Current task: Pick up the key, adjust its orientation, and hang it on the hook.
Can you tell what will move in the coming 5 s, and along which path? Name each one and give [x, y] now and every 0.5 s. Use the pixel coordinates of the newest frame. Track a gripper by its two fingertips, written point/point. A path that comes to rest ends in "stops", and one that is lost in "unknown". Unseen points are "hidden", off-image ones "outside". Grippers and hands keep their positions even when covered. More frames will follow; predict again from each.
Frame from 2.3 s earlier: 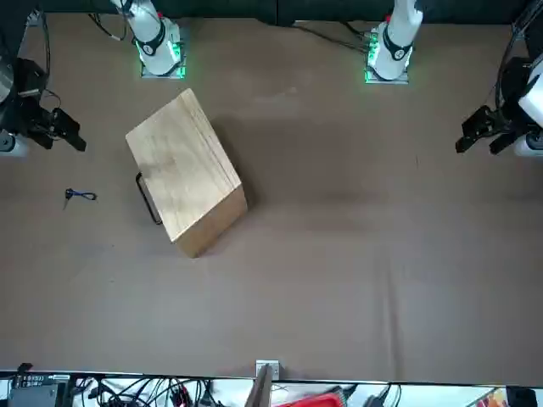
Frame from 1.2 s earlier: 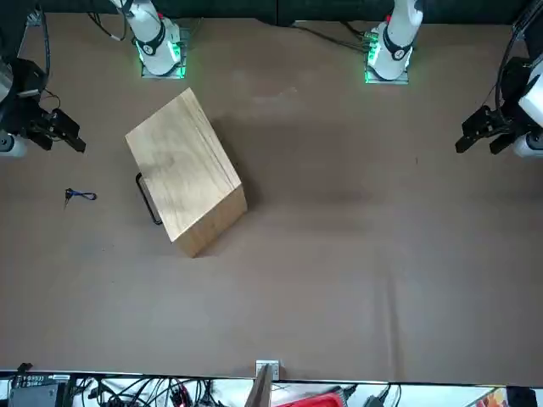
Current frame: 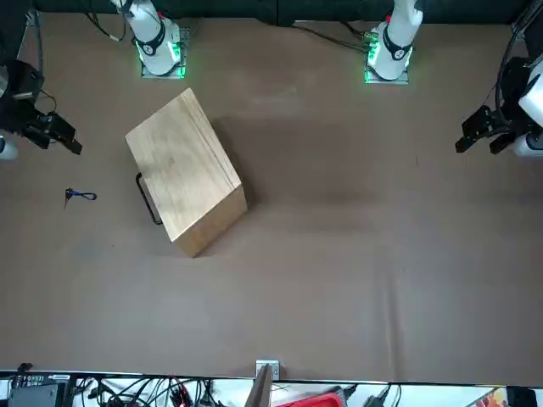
left gripper: [80, 153]/[46, 148] [57, 164]/[37, 164] [26, 149]/[28, 166] [22, 139]/[26, 170] [41, 148]/[41, 180] [61, 160]/[58, 190] [75, 170]/[72, 199] [84, 176]/[81, 203] [89, 180]/[87, 206] [92, 182]/[90, 207] [93, 183]/[92, 208]

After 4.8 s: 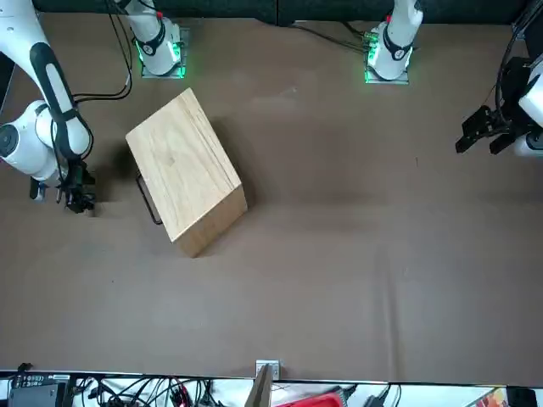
key with blue cord loop: [79, 196] [79, 196] [79, 196] [79, 196] [79, 197] [80, 198] [77, 204] [74, 209] [76, 218] [86, 234] [101, 248]
left gripper: [93, 182]/[92, 208] [93, 184]/[92, 207] [93, 188]/[92, 205] [93, 192]/[92, 202] [94, 195]/[93, 199] [96, 194]/[94, 198] [93, 195]/[92, 199] [90, 193]/[89, 197] [91, 195]/[90, 200] [95, 206]/[94, 211] [102, 219]/[101, 224]

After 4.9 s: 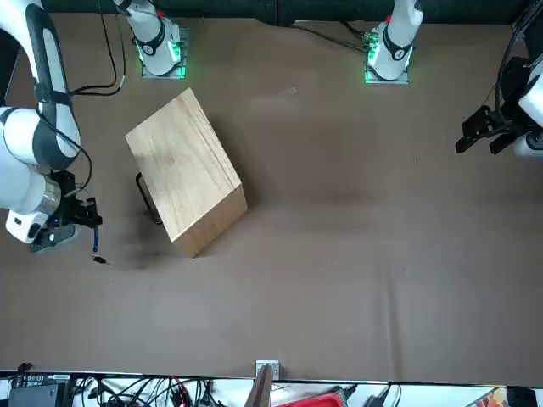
key with blue cord loop: [98, 248] [118, 249] [133, 247] [145, 244] [152, 244] [158, 248] [163, 249] [165, 249] [166, 249] stops
left gripper: [100, 218]/[99, 223] [113, 222]/[110, 226] [123, 227]/[120, 232] [133, 227]/[129, 234] [139, 228]/[134, 236] [143, 233]/[139, 242] [148, 234]/[144, 243] [150, 233]/[147, 243] [151, 232]/[148, 242] [152, 231]/[149, 242] [154, 228]/[151, 238]

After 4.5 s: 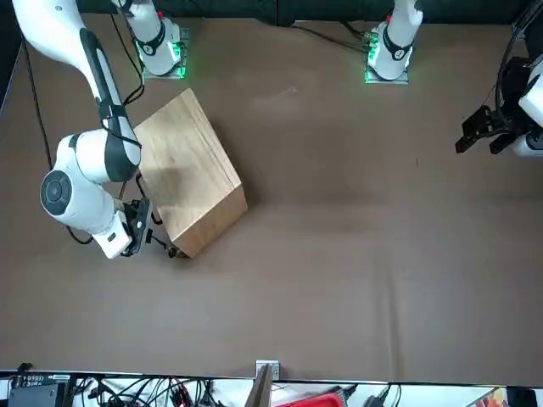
left gripper: [152, 231]/[149, 242] [154, 228]/[151, 238] [155, 225]/[153, 234] [155, 225]/[153, 234] [156, 224]/[154, 233] [157, 224]/[154, 233] [158, 223]/[155, 233] [158, 222]/[155, 235] [158, 220]/[154, 237] [158, 218]/[154, 239] [152, 209]/[148, 247]

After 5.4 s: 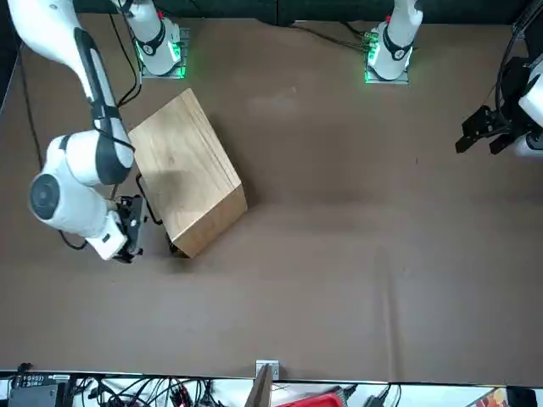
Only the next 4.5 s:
left gripper: [146, 214]/[141, 253] [130, 207]/[116, 236] [114, 200]/[92, 220] [99, 191]/[70, 202] [91, 172]/[59, 175] [85, 158]/[52, 157] [81, 148]/[47, 147] stops

